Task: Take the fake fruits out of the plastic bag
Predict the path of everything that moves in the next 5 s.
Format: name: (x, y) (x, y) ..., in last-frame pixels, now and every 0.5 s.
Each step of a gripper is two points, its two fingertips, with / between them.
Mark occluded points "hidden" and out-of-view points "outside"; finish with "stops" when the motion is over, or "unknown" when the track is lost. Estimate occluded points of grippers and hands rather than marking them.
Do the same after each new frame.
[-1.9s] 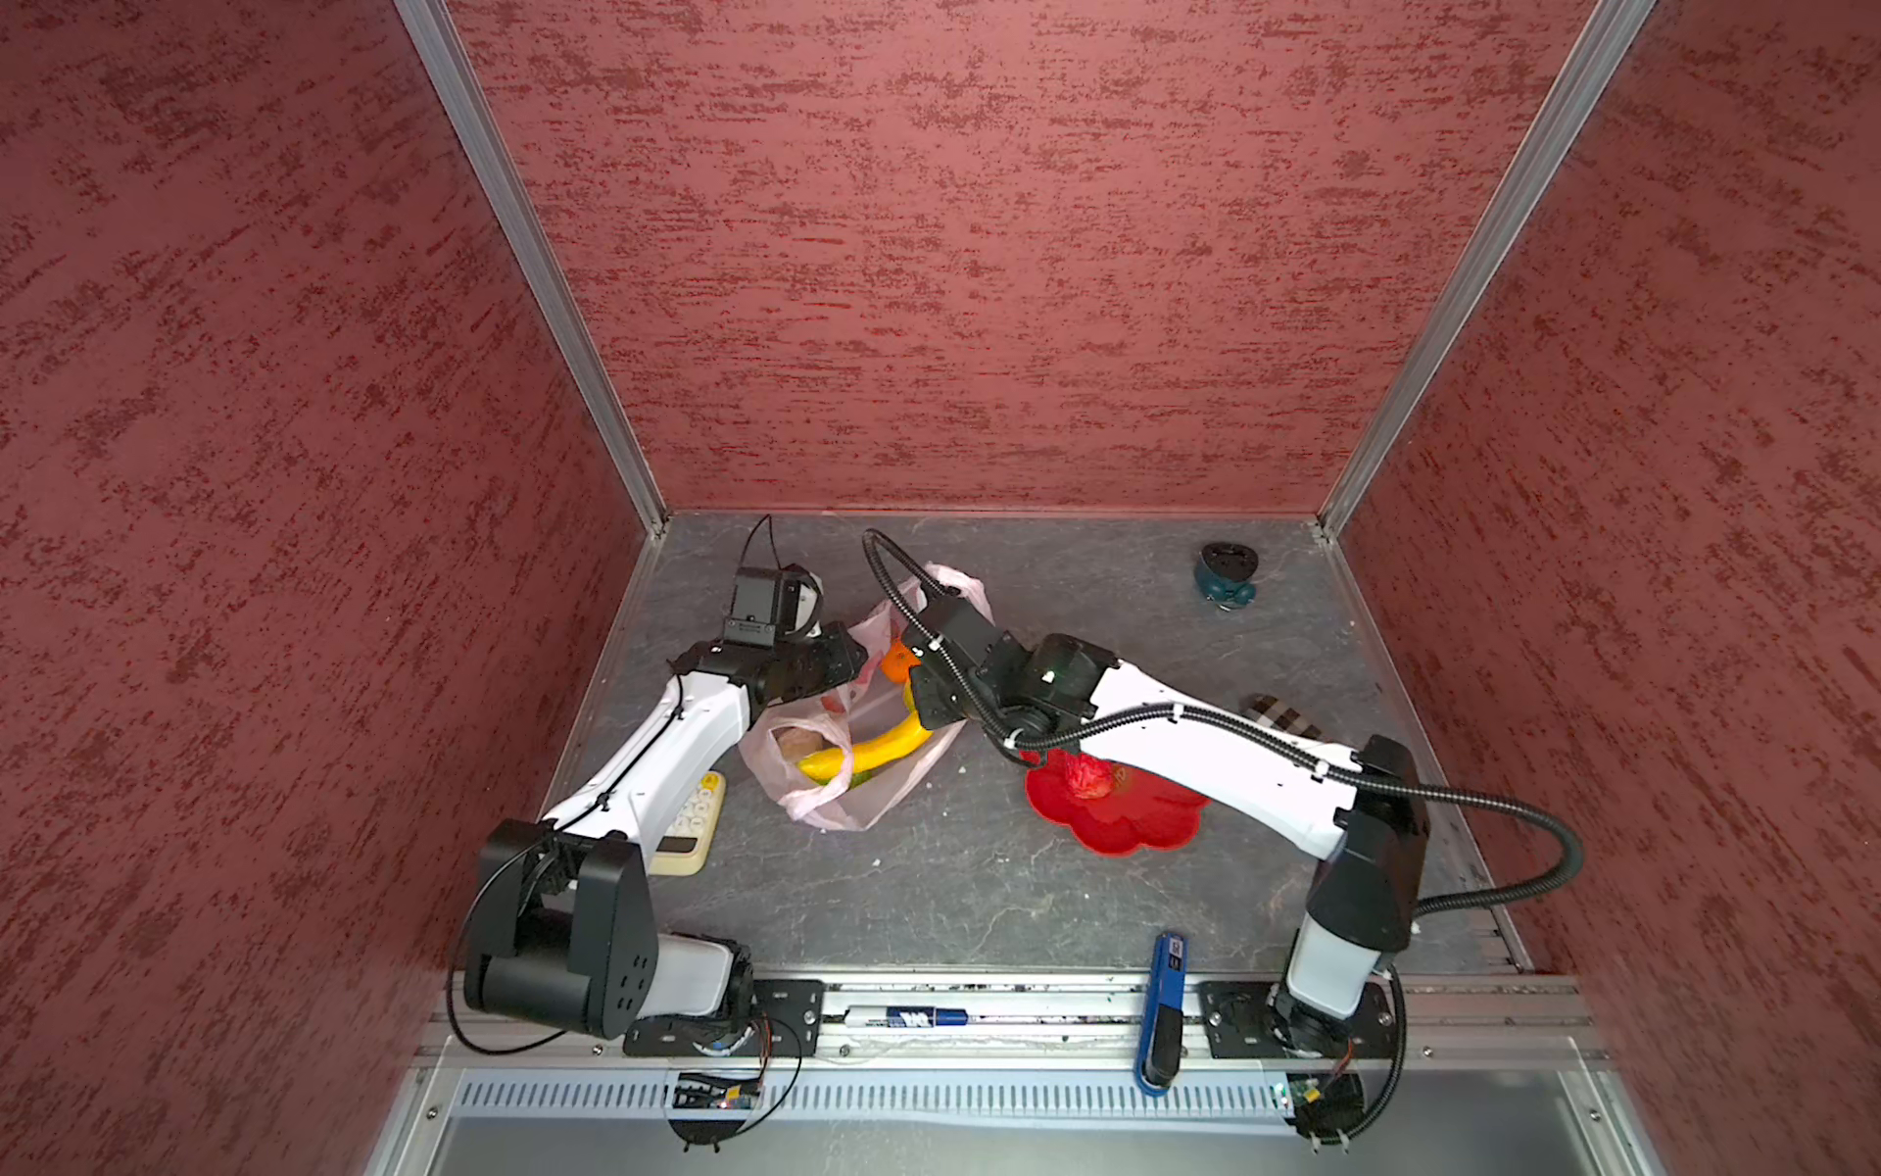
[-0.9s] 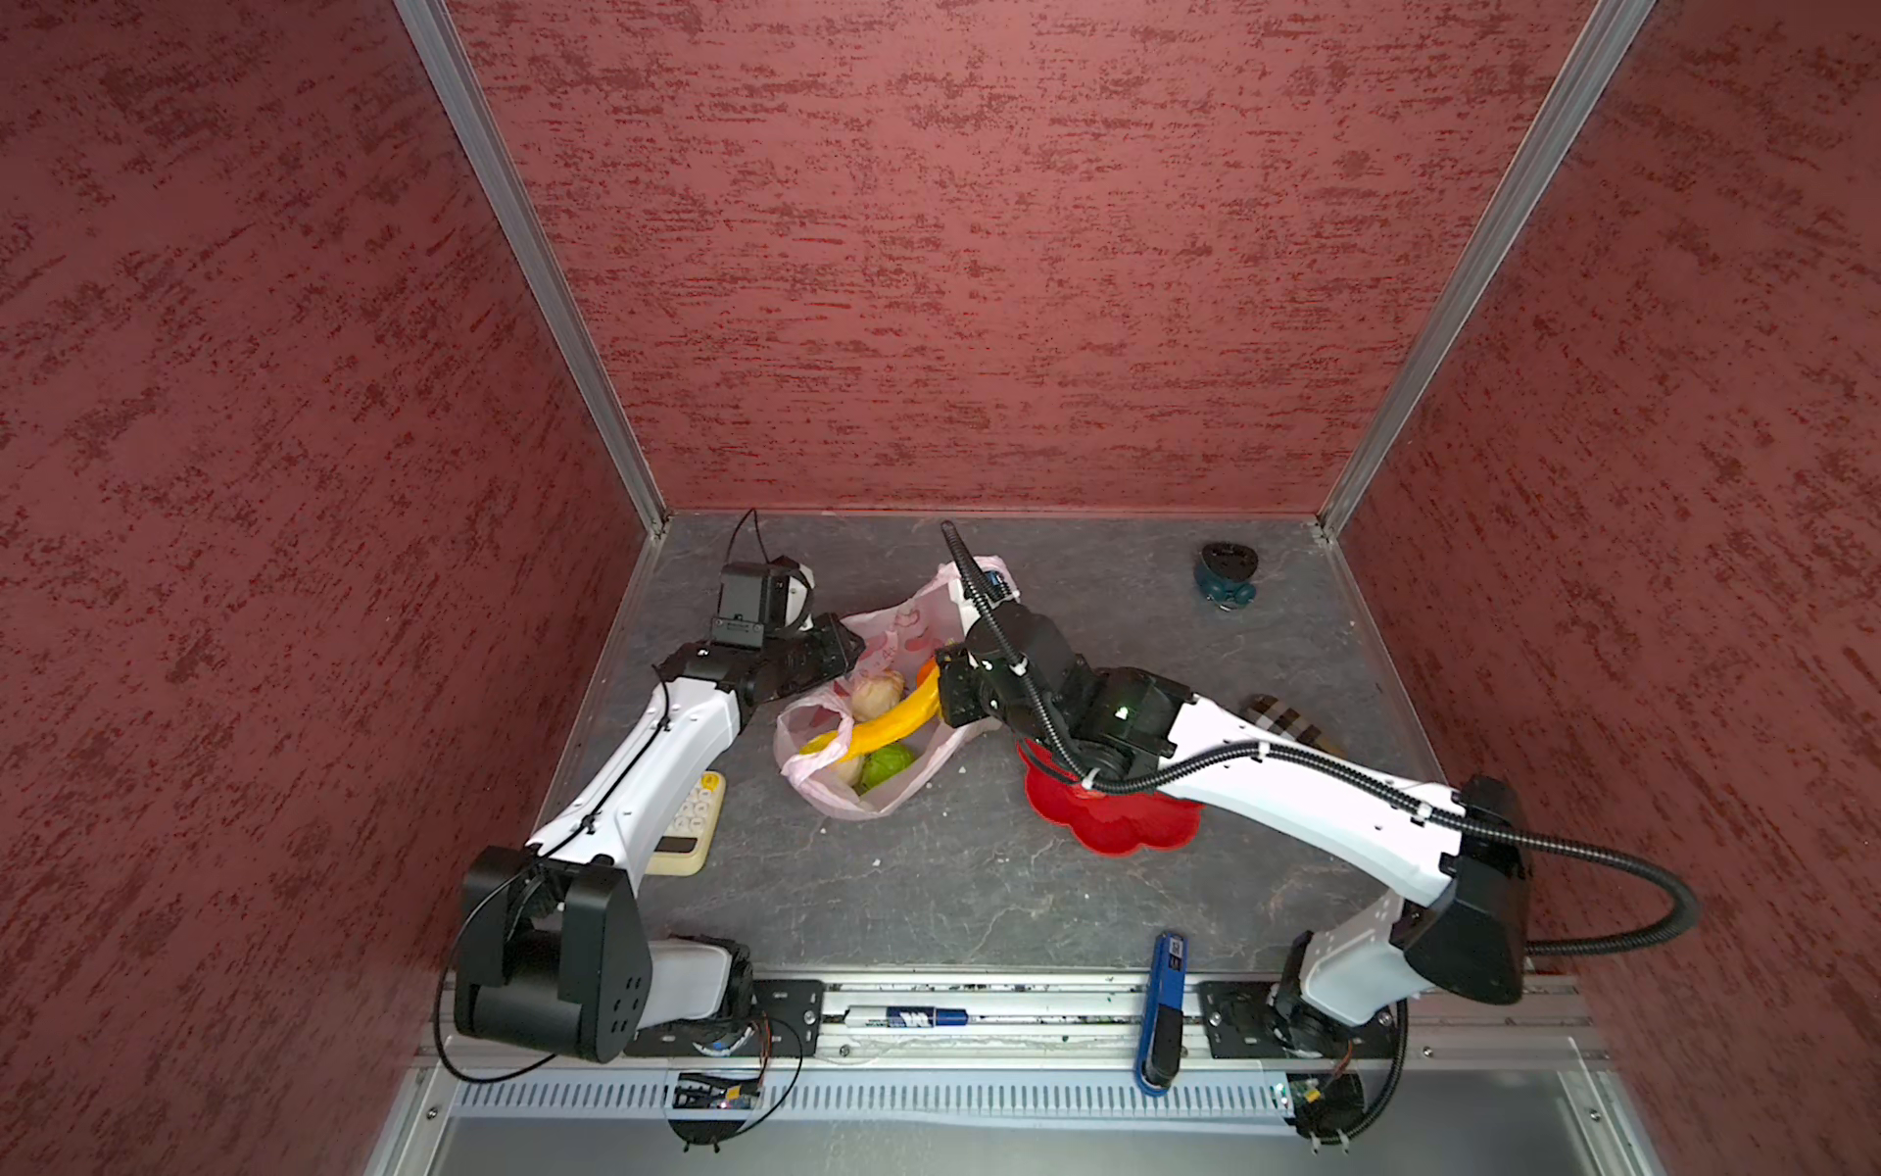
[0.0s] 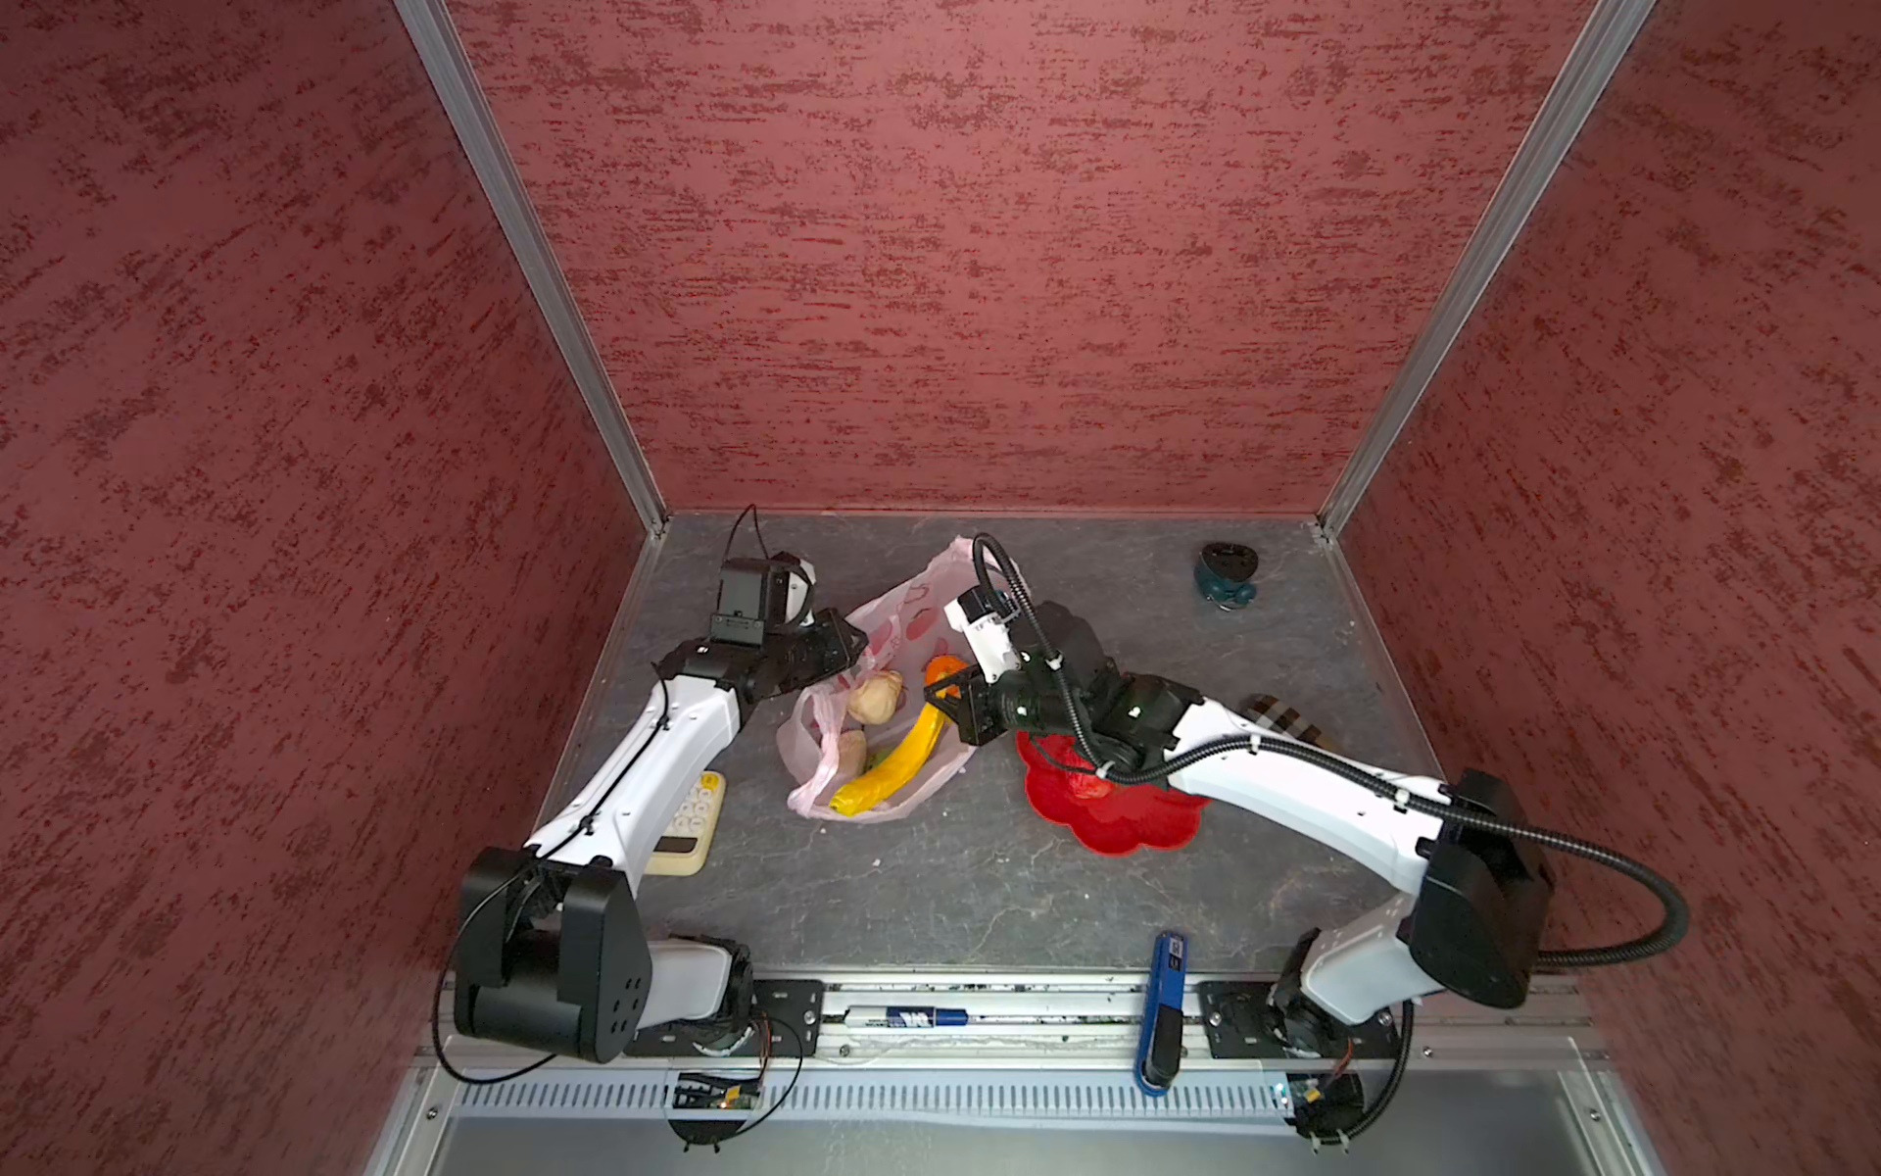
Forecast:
pink plastic bag: (888, 697) (896, 700) (911, 697) (913, 699) (914, 700) (914, 697) (908, 717) (914, 744) (911, 761) (915, 745) (917, 733)
yellow banana: (896, 761) (905, 744) (1076, 685) (1103, 761) (1108, 800) stops
robot's left gripper: (852, 645)/(866, 638) (854, 639)/(868, 632) (851, 639)/(865, 632) (847, 639)/(861, 632) (847, 637)/(861, 630) (853, 637)/(861, 633) (877, 668)/(878, 668) (875, 699)/(875, 698) stops
robot's right gripper: (925, 695)/(929, 693) (938, 669)/(942, 667) (1123, 629)/(1128, 629) (1181, 738)/(1186, 738) (1166, 760)/(1177, 763) (1131, 670)/(1162, 673) (897, 722)/(920, 711) (933, 757)/(973, 749) (925, 716)/(978, 711) (940, 704)/(992, 701) (949, 692)/(976, 691)

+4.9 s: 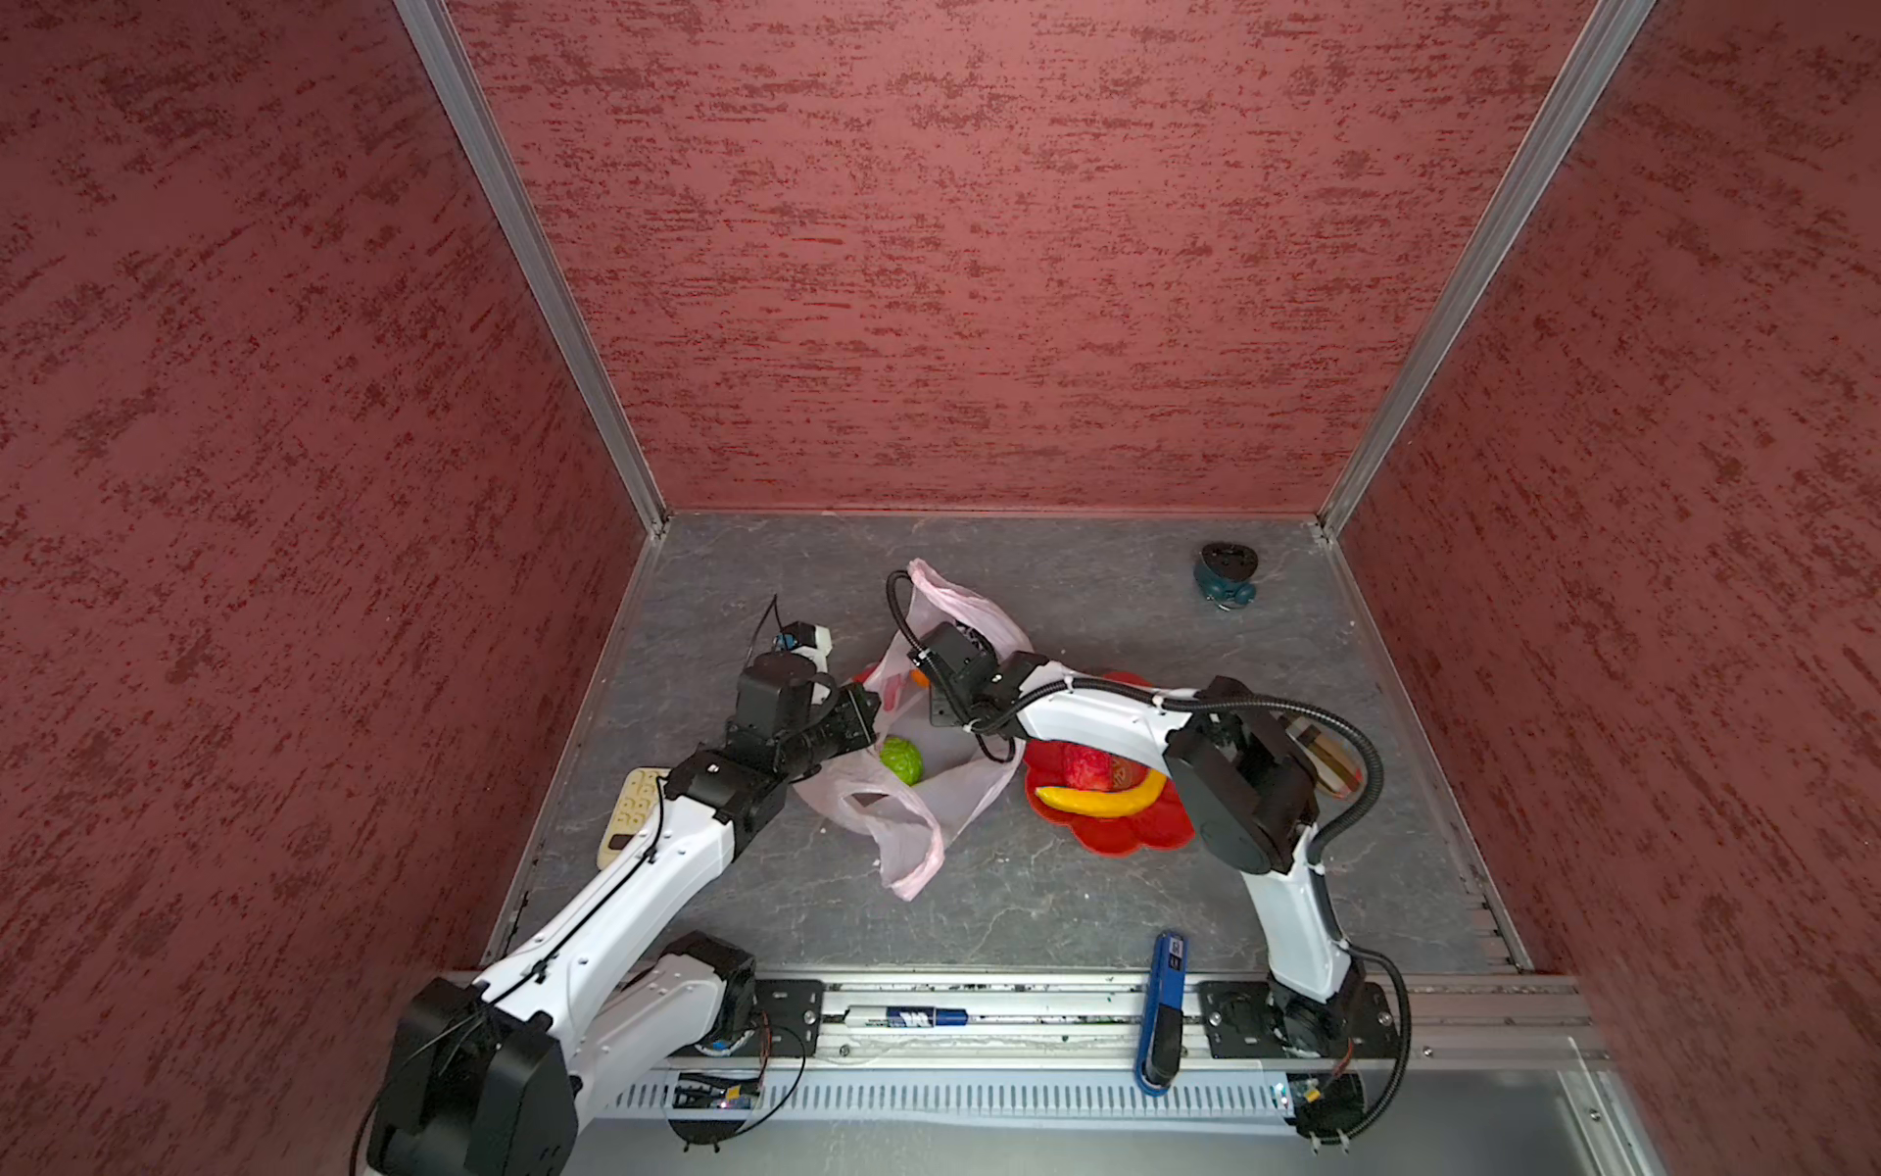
yellow lemon: hidden (944, 673) (926, 673) (1015, 633) (1120, 684) (1134, 727) (1129, 751) hidden (1129, 756) hidden hidden
robot's left gripper: (878, 699)/(878, 699) (868, 668)/(868, 668) (859, 642)/(859, 642) (850, 639)/(851, 639) (831, 637)/(831, 637) (829, 642)/(829, 642) (843, 660)/(843, 660) (850, 674)/(850, 674) (851, 686)/(852, 686) (838, 724)/(839, 723) (834, 738)/(835, 737)
robot's right gripper: (948, 692)/(974, 692) (936, 689)/(963, 686) (908, 699)/(935, 690) (980, 656)/(1007, 647) (1124, 687)/(1152, 690) (1127, 751)/(1155, 756) (1107, 746)/(1156, 753) (1041, 703)/(1069, 695) (894, 774)/(919, 759) (911, 846)/(943, 825) (883, 754)/(937, 740)

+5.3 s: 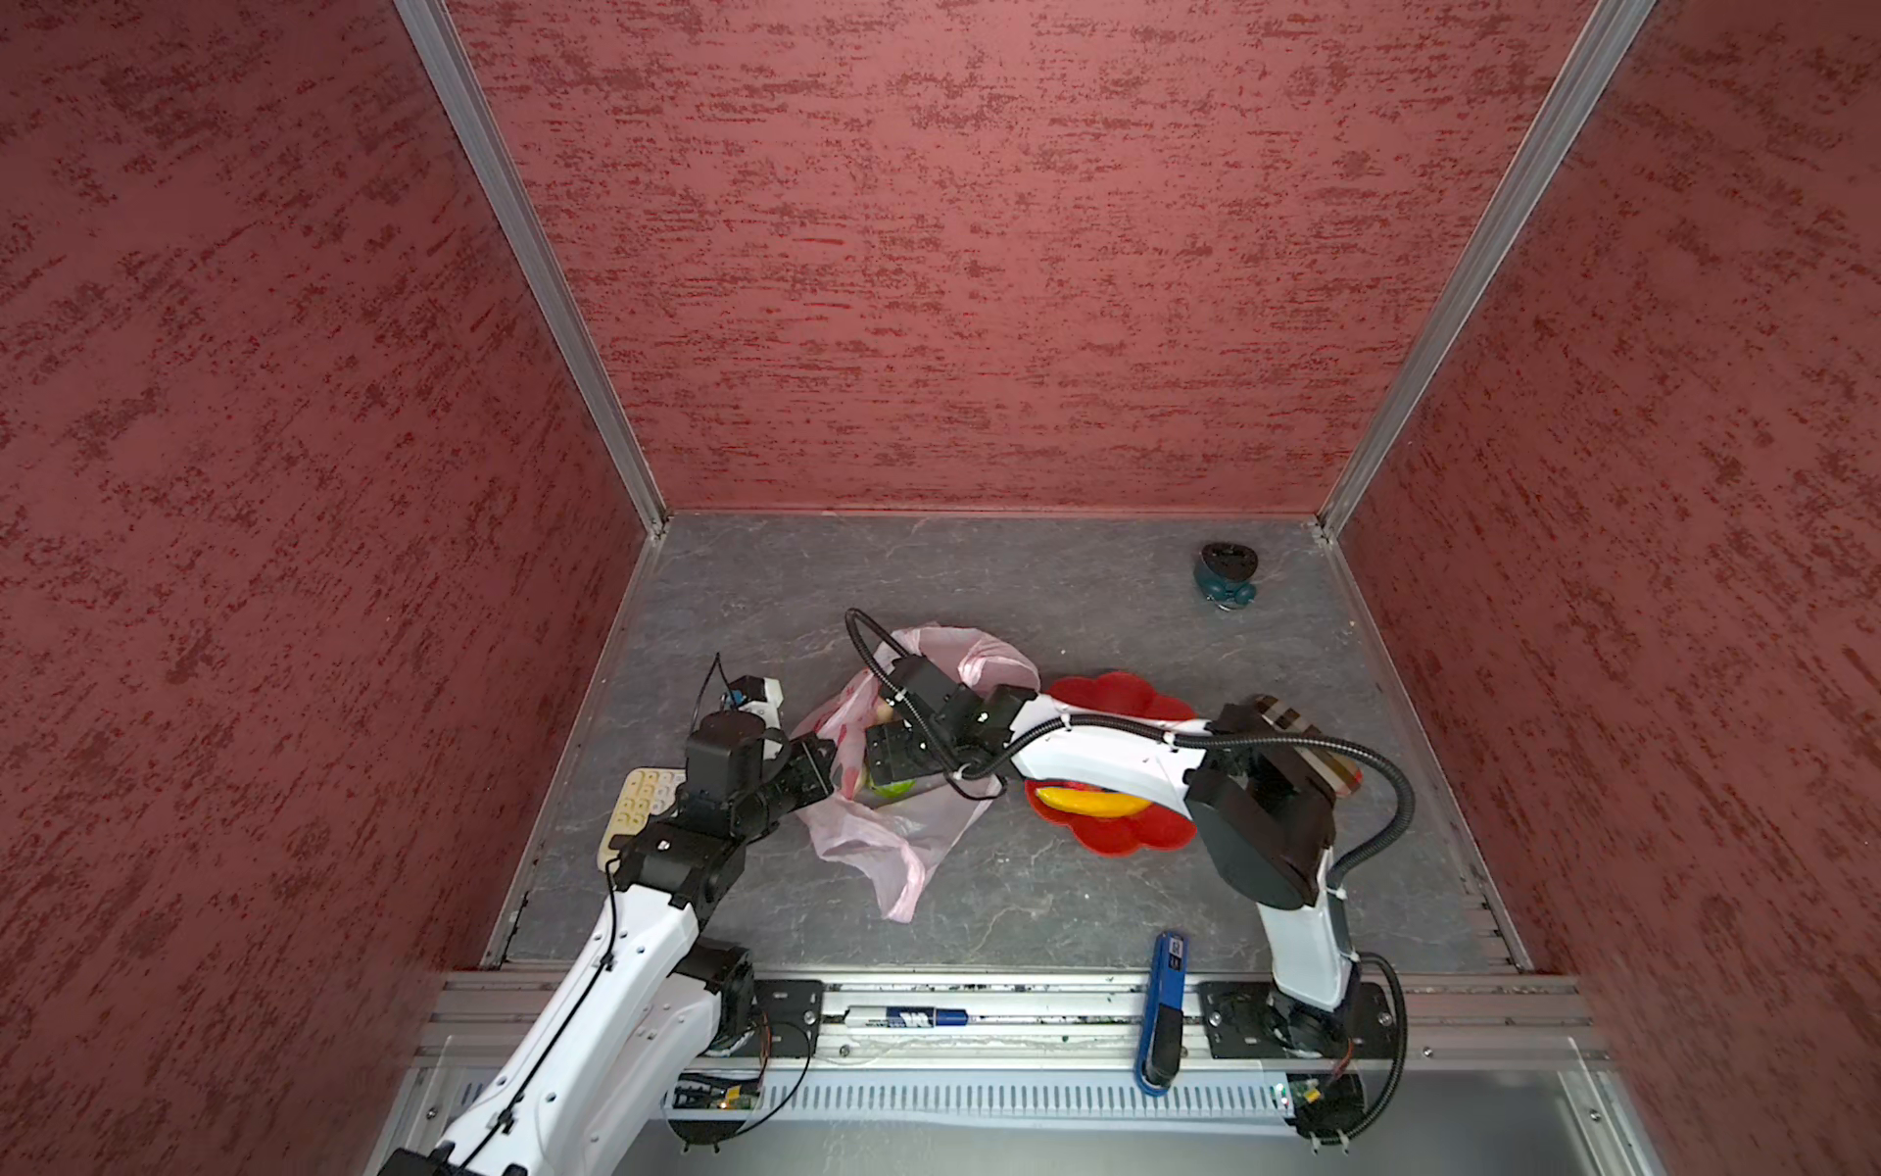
bumpy green fruit: (890, 776) hidden (887, 752) (885, 720) (920, 682) (1015, 682) (1105, 700) hidden hidden (1090, 720) hidden
robot's left gripper: (834, 747)/(834, 747) (836, 742)/(837, 742) (838, 736)/(838, 736) (838, 730)/(838, 730) (827, 694)/(828, 694) (826, 677)/(826, 677) (829, 675)/(829, 675) (832, 676)/(832, 676) stops
robot's right gripper: (868, 757)/(923, 746) (868, 773)/(915, 763) (875, 768)/(907, 760) (872, 729)/(907, 720) (908, 694)/(943, 680) (1106, 658)/(1143, 660) (1092, 696)/(1127, 699) (1080, 695)/(1119, 698) (1075, 692)/(1122, 695) (1049, 666)/(1079, 658) (926, 736)/(952, 720)

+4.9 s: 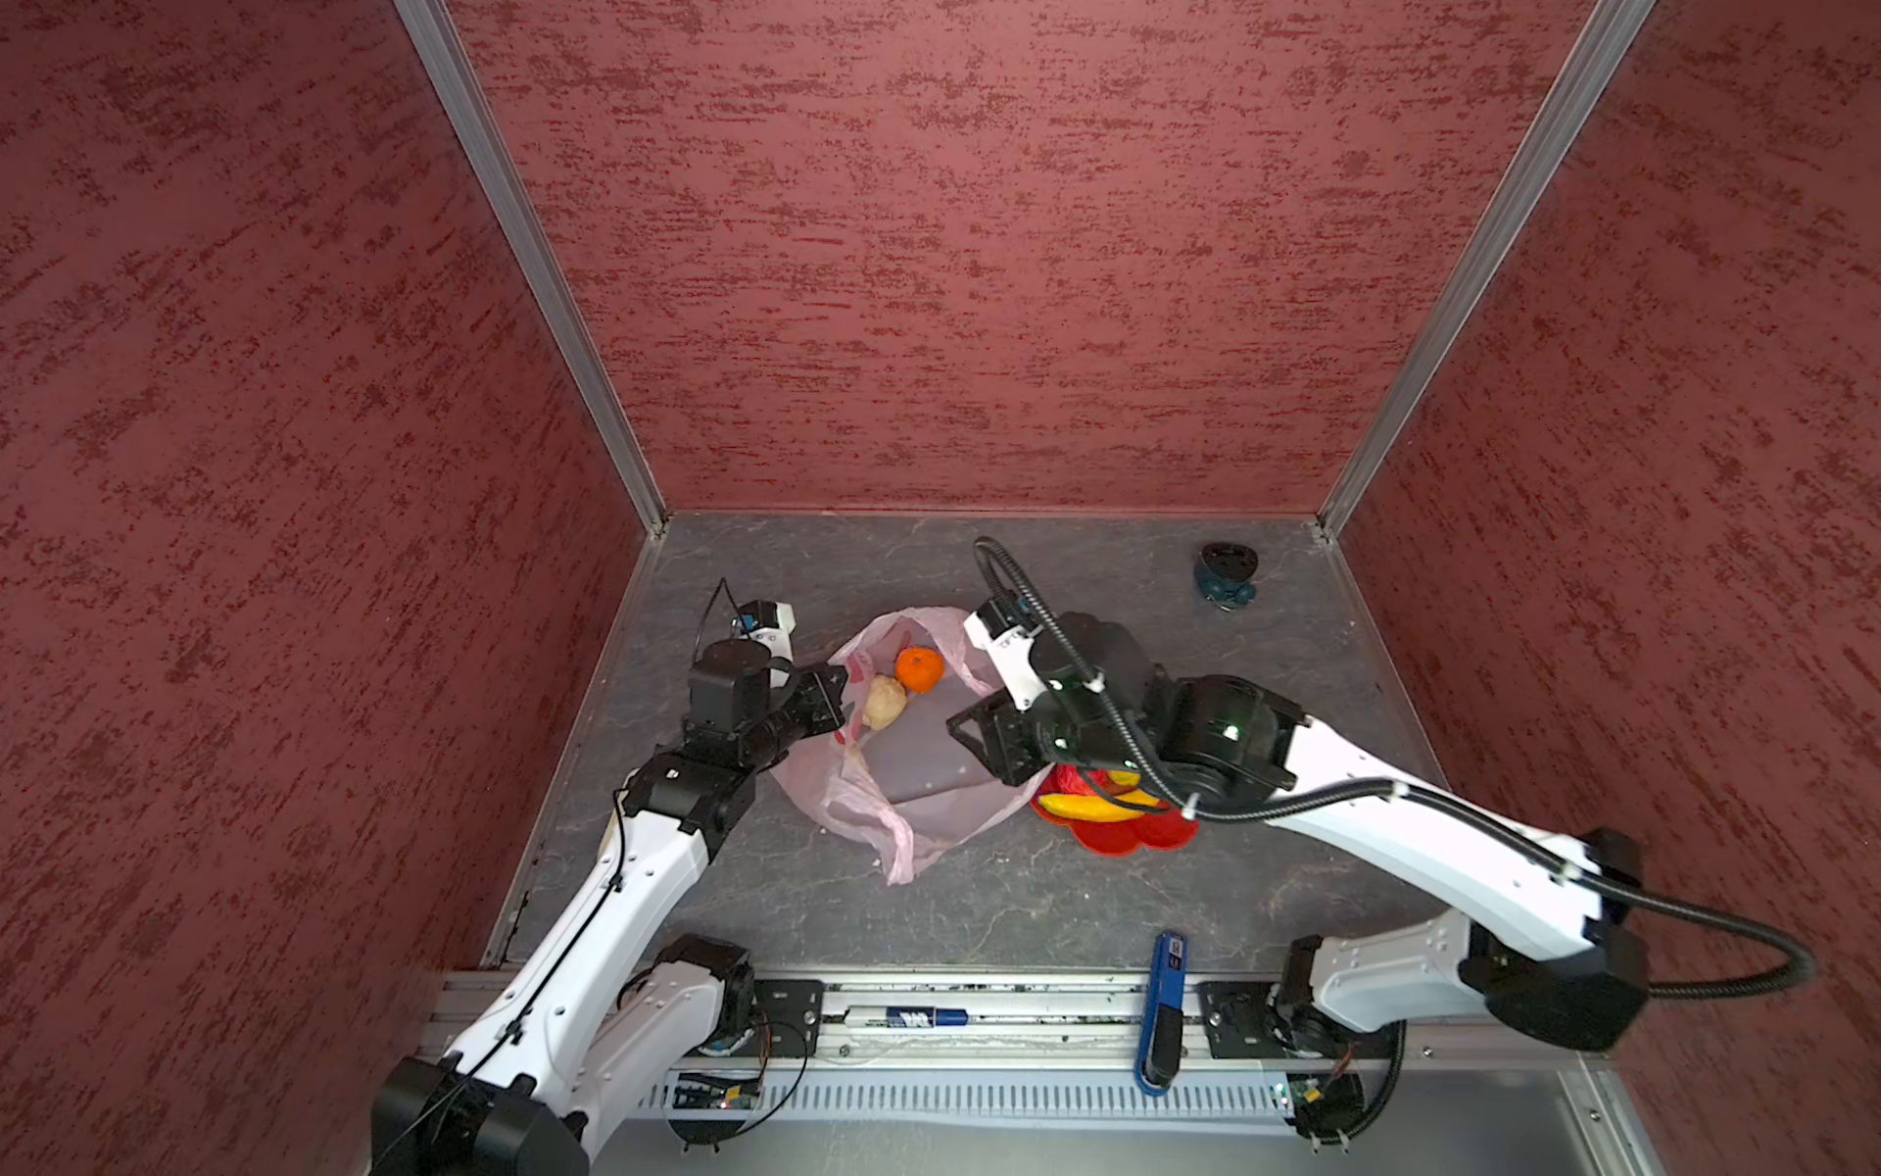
pink plastic bag: (917, 741) (913, 738) (909, 722) (901, 703) (895, 691) (890, 691) (888, 692) (884, 693) (884, 692) (878, 687) (867, 678)
orange fruit: (917, 667) hidden hidden (876, 667) hidden (861, 656) hidden hidden hidden (868, 652) (880, 639)
round beige fruit: (882, 703) (878, 703) (872, 702) (869, 701) (864, 706) hidden hidden hidden hidden hidden (875, 661)
robot's left gripper: (845, 672)/(845, 672) (842, 674)/(842, 674) (847, 682)/(848, 682) (853, 682)/(854, 682) (833, 681)/(834, 680) (811, 681)/(811, 681) (797, 694)/(798, 694) (795, 700)/(796, 699) (792, 705)/(793, 705) (800, 685)/(800, 684) (810, 621)/(810, 620)
robot's right gripper: (950, 727)/(976, 711) (900, 740)/(935, 728) (881, 680)/(934, 679) (885, 658)/(938, 664) (861, 669)/(912, 673) (830, 693)/(881, 695) (807, 709)/(859, 709) (812, 722)/(844, 721) (818, 708)/(852, 702) (823, 701)/(856, 693) (850, 669)/(885, 659)

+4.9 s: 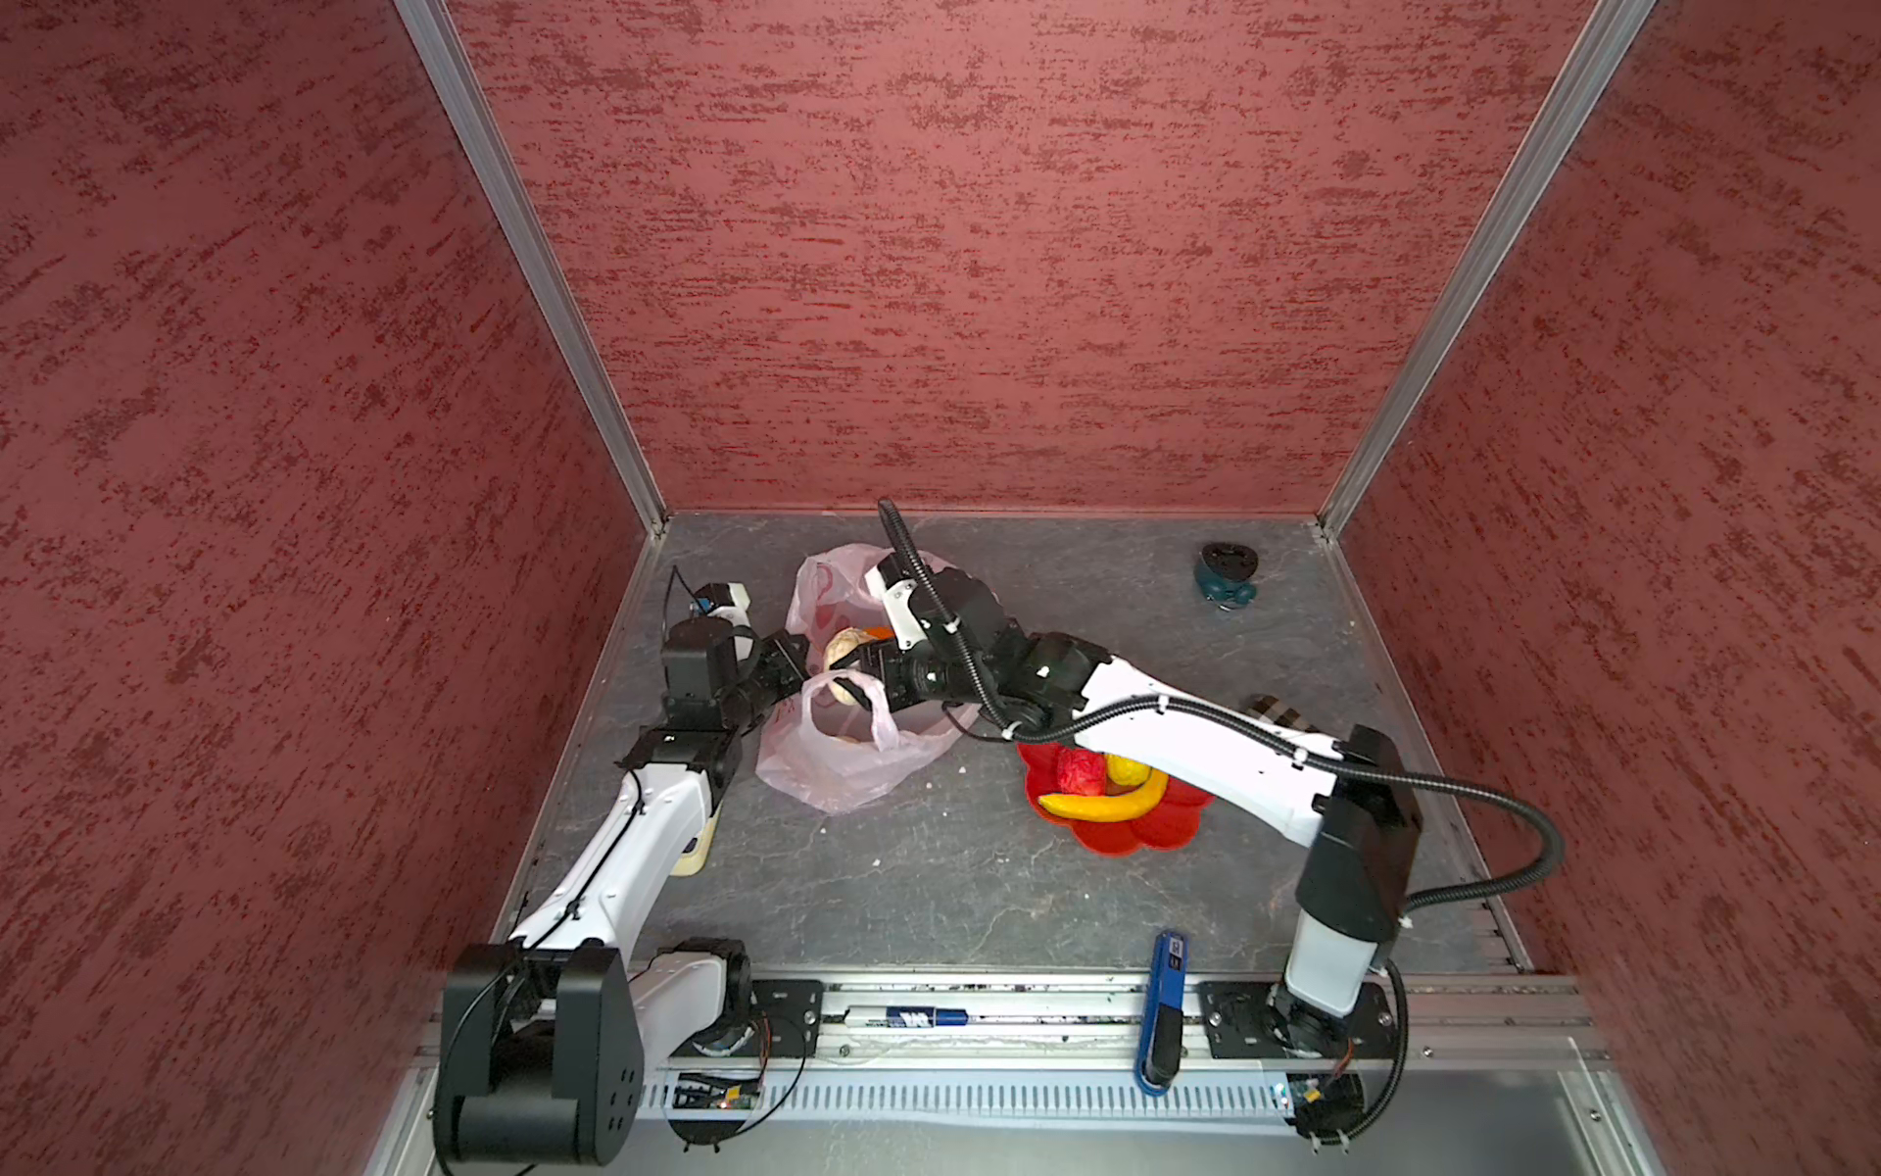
pink plastic bag: (867, 685) (876, 661) (904, 643) (912, 644) (914, 647) (914, 647) (914, 649) (908, 654) stops
orange fruit: (879, 641) (893, 631) (926, 618) (934, 614) (932, 609) (932, 609) (932, 609) (932, 609) hidden (937, 609) (935, 609)
round beige fruit: (849, 659) (963, 675) (1112, 706) (1163, 712) (1158, 718) (1159, 721) (1166, 724) hidden hidden (1170, 726) hidden
robot's left gripper: (805, 639)/(805, 639) (835, 578)/(836, 578) (883, 554)/(888, 552) (841, 570)/(879, 560) (846, 643)/(914, 640) (854, 675)/(928, 687) (868, 703)/(939, 720) (886, 752)/(898, 754) (824, 758)/(825, 758) (811, 758)/(812, 758) (824, 775)/(825, 775)
robot's right gripper: (835, 671)/(869, 662) (935, 674)/(972, 665) (1110, 710)/(1148, 718) (1148, 703)/(1185, 715) (1142, 707)/(1178, 718) (1134, 706)/(1185, 722) (1138, 683)/(1195, 700) (1048, 617)/(1103, 617) (872, 684)/(904, 672) (831, 696)/(860, 686) (825, 680)/(877, 670)

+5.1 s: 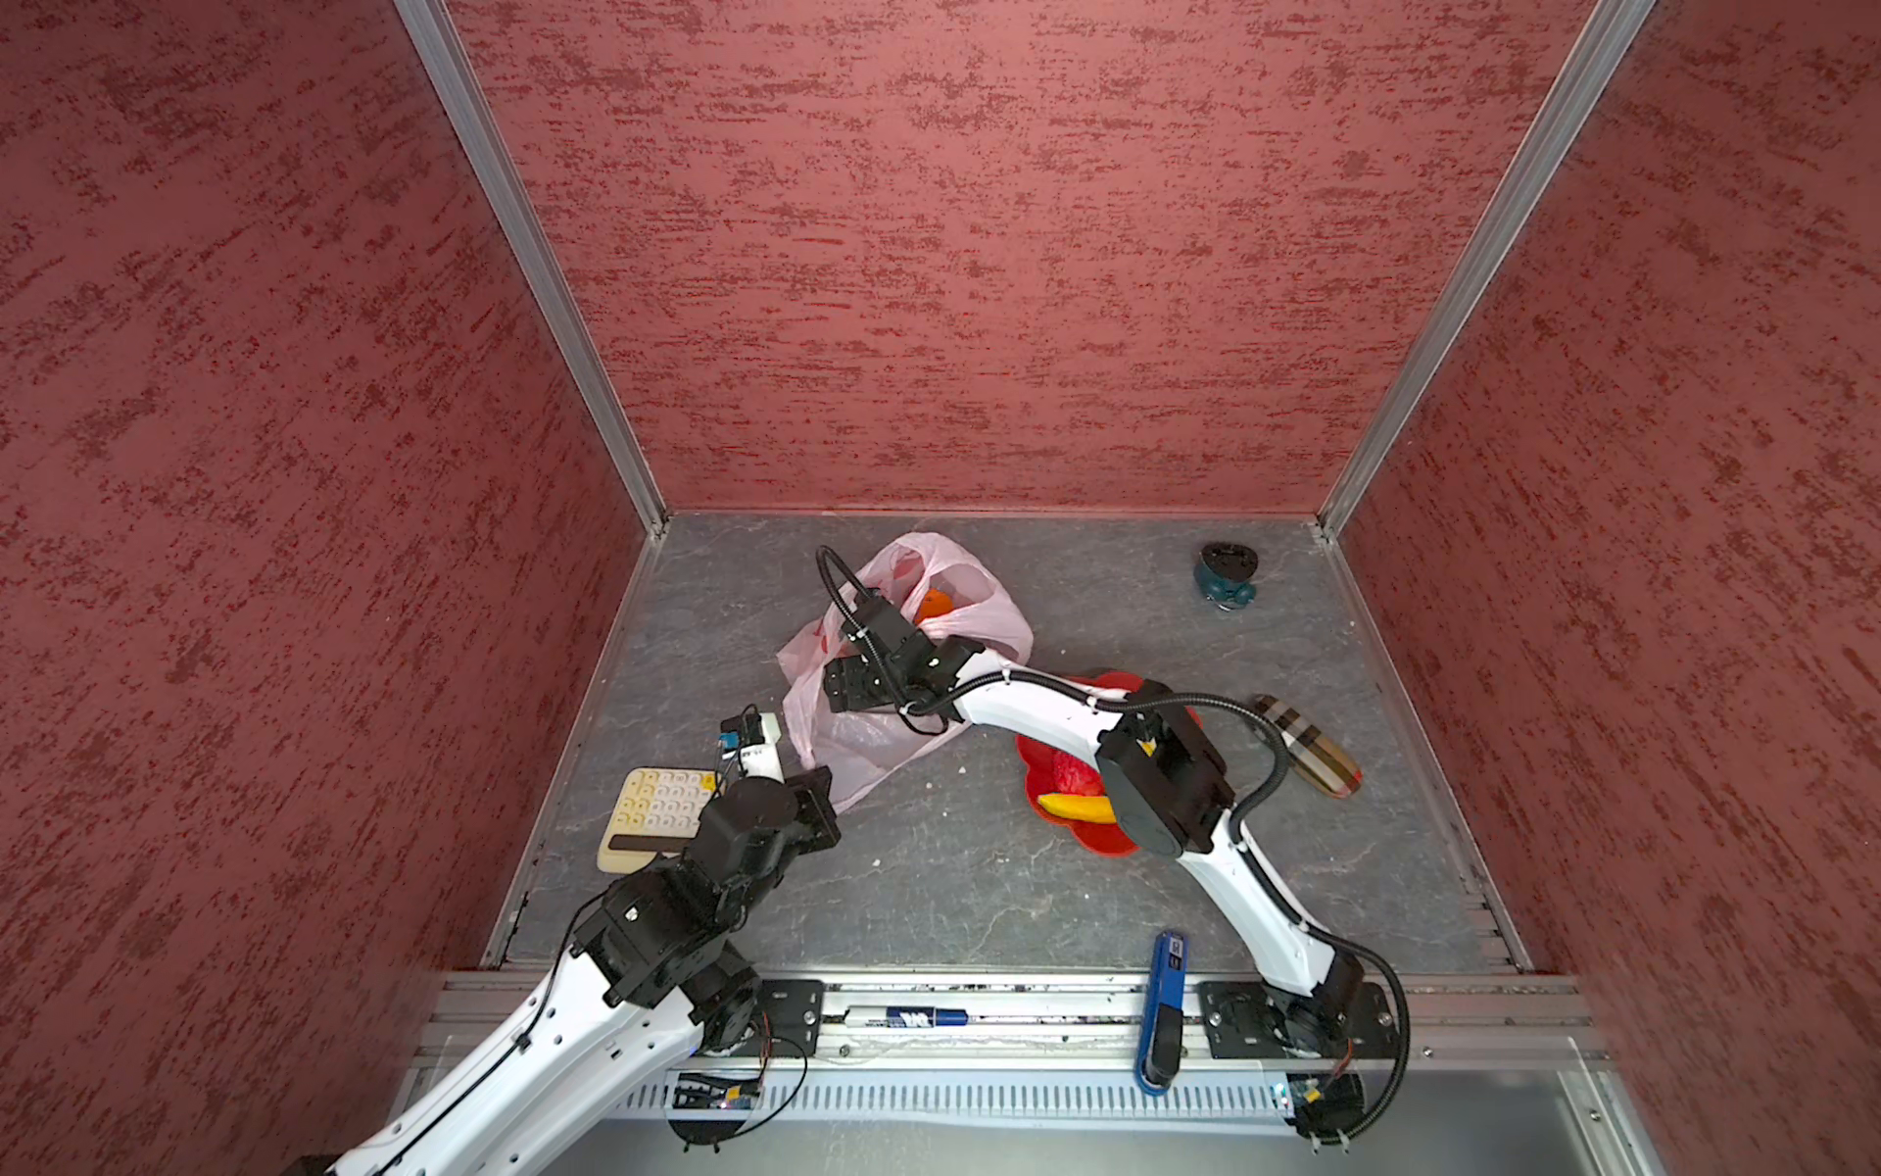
pink plastic bag: (899, 664) (896, 664) (896, 661) (895, 659) (888, 661) (890, 659) (901, 647) (911, 632) stops
beige pear-like fruit: hidden hidden hidden hidden hidden hidden (883, 665) (961, 667) (1089, 675) (1070, 714) (1060, 724)
robot's left gripper: (828, 774)/(829, 774) (839, 779)/(840, 779) (839, 778)/(840, 778) (837, 778)/(838, 778) (840, 783)/(841, 783) (837, 783)/(838, 783) (850, 731)/(850, 731) (854, 696)/(854, 696) (838, 689)/(838, 689) stops
robot's right gripper: (828, 681)/(881, 672) (839, 681)/(872, 677) (851, 684)/(875, 681) (820, 662)/(874, 658) (818, 651)/(866, 652) (829, 655)/(857, 656) (856, 650)/(886, 647) (950, 663)/(983, 658) (1086, 688)/(1121, 690) (1059, 715)/(1093, 716) (1046, 722)/(1078, 724)

